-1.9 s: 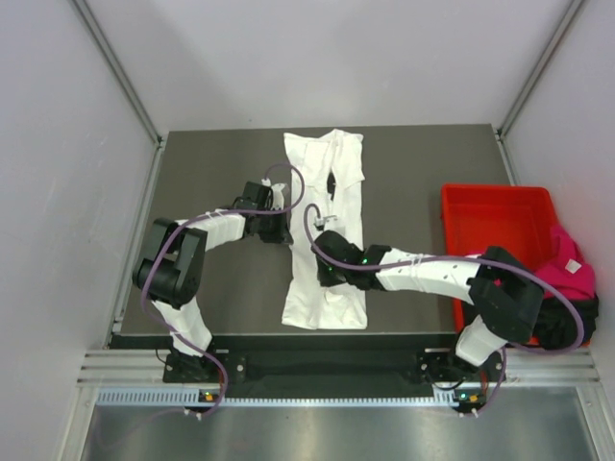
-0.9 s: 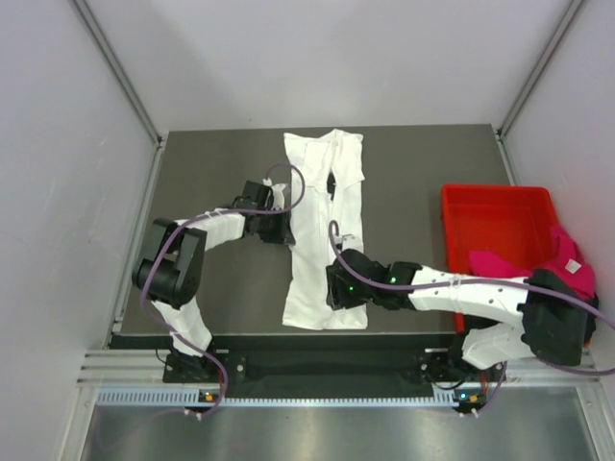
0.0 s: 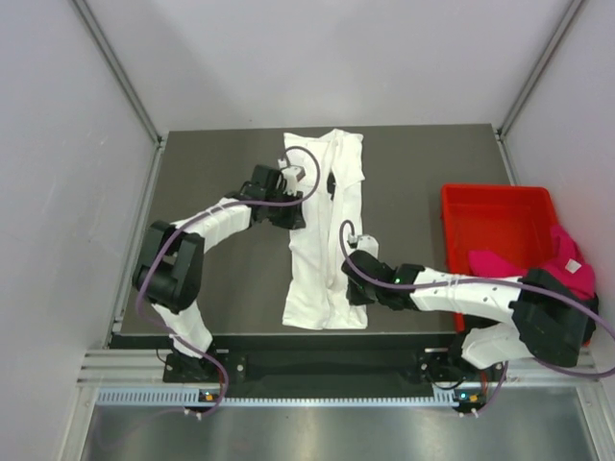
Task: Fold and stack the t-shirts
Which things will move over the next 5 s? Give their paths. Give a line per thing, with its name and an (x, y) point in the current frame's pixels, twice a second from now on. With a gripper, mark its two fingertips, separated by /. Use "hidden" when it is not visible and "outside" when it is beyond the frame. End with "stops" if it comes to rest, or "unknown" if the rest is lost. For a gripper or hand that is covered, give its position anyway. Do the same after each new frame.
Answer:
robot's left gripper: (299, 224)/(305, 225) (317, 225)/(321, 226) (320, 223)/(325, 224) (315, 220)/(323, 222) (290, 202)/(301, 204) (287, 205)/(297, 206) stops
robot's right gripper: (348, 294)/(348, 294) (331, 303)/(331, 303) (318, 319)/(324, 316) (325, 271)/(339, 266) (345, 191)/(352, 193) (337, 192)/(345, 194) (336, 190)/(346, 193) (336, 189)/(339, 190) (328, 184)/(328, 184) (317, 185)/(330, 188) (337, 194)/(361, 197)

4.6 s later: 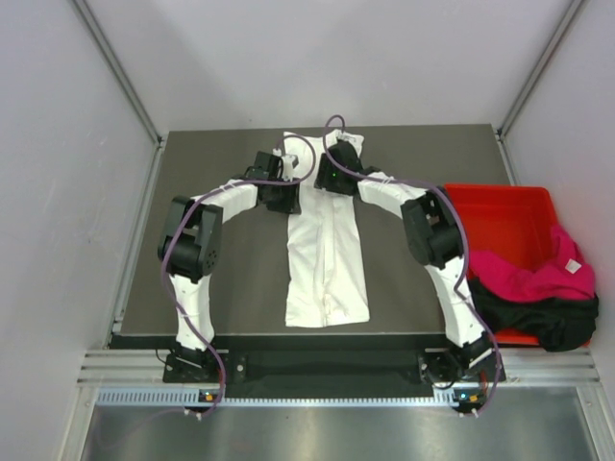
white t-shirt: (325, 230) (325, 230) (325, 231) (326, 233) (327, 238) (327, 220) (327, 208) (327, 204) stops
robot's left gripper: (290, 210)/(300, 212) (288, 217)/(297, 224) (291, 313)/(289, 330) (293, 323)/(291, 332) (290, 333)/(290, 333) (290, 274)/(290, 274) (295, 225)/(295, 225) (294, 215)/(294, 215) (291, 204)/(294, 207) (286, 199)/(292, 204) (307, 258)/(312, 267)
robot's right gripper: (316, 184)/(332, 188) (351, 209)/(372, 211) (365, 313)/(377, 314) (361, 316)/(365, 316) (367, 334)/(367, 334) (368, 289)/(368, 289) (366, 234)/(366, 234) (362, 228)/(362, 228) (364, 209)/(378, 211) (360, 213)/(361, 213) (353, 208)/(353, 208)

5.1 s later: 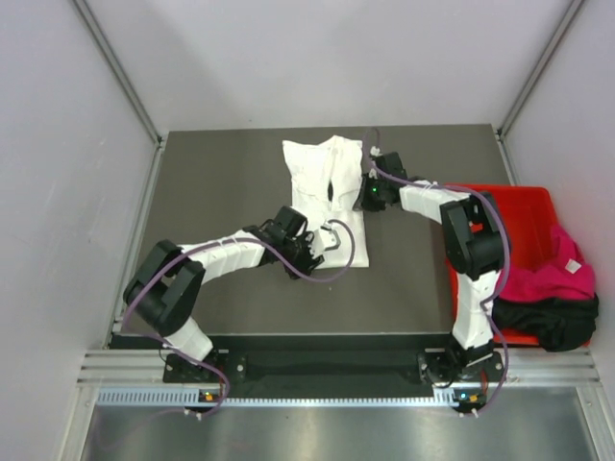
white t-shirt: (327, 203) (327, 203) (327, 203) (329, 223) (330, 246) (332, 230) (334, 221) stops
robot's left gripper: (306, 264)/(309, 274) (294, 269)/(296, 280) (296, 268)/(296, 268) (287, 267)/(287, 267) (276, 289)/(276, 289) (293, 207)/(293, 207) (299, 185)/(299, 185) (295, 174)/(302, 180) (290, 187)/(295, 191) (301, 223)/(305, 225) (291, 219)/(300, 225)
robot's right gripper: (354, 208)/(355, 208) (364, 237)/(378, 239) (361, 264)/(364, 264) (360, 276)/(360, 276) (357, 318)/(357, 318) (374, 229)/(374, 229) (373, 203)/(373, 203) (375, 195)/(383, 199) (371, 197)/(377, 197) (336, 207)/(340, 208) (350, 194)/(356, 195)

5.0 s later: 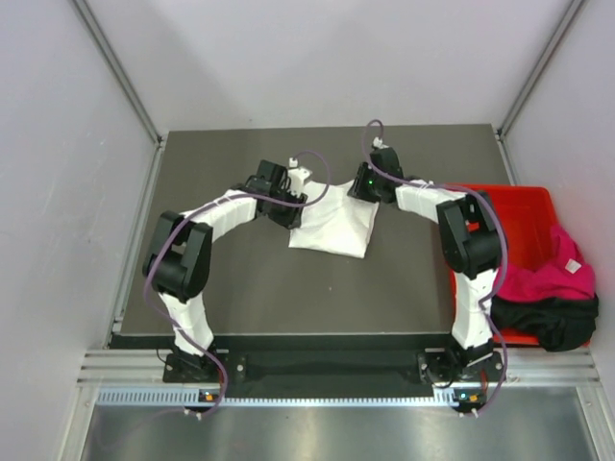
white t-shirt: (333, 218) (333, 218) (334, 218) (334, 216) (331, 214) (331, 214) (331, 213) (331, 213) (309, 209) (217, 174) (190, 166)
robot's left gripper: (291, 219)/(300, 225) (282, 237)/(291, 242) (288, 242)/(297, 246) (294, 244)/(294, 244) (293, 244)/(293, 244) (278, 241)/(287, 245) (282, 196)/(302, 197) (302, 207)/(304, 206) (283, 203)/(283, 203) (191, 171)/(191, 171) (162, 165)/(162, 165)
robot's right gripper: (350, 194)/(356, 195) (340, 157)/(353, 155) (306, 189)/(316, 186) (309, 187)/(309, 187) (307, 178)/(307, 178) (312, 164)/(329, 164) (358, 161)/(381, 163) (372, 196)/(395, 199) (386, 197)/(409, 200) (403, 197)/(428, 200) (414, 198)/(440, 201)

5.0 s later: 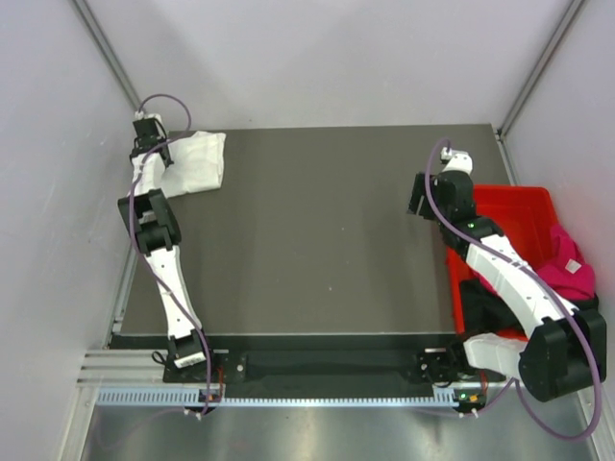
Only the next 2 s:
robot's left gripper: (160, 165)/(160, 165) (131, 154)/(158, 150) (146, 162)/(175, 162) (185, 195)/(215, 203) (195, 239)/(226, 250)
robot's right gripper: (414, 198)/(440, 201) (416, 202)/(443, 205) (413, 203)/(441, 206) (415, 217)/(443, 220) (426, 220)/(455, 226)

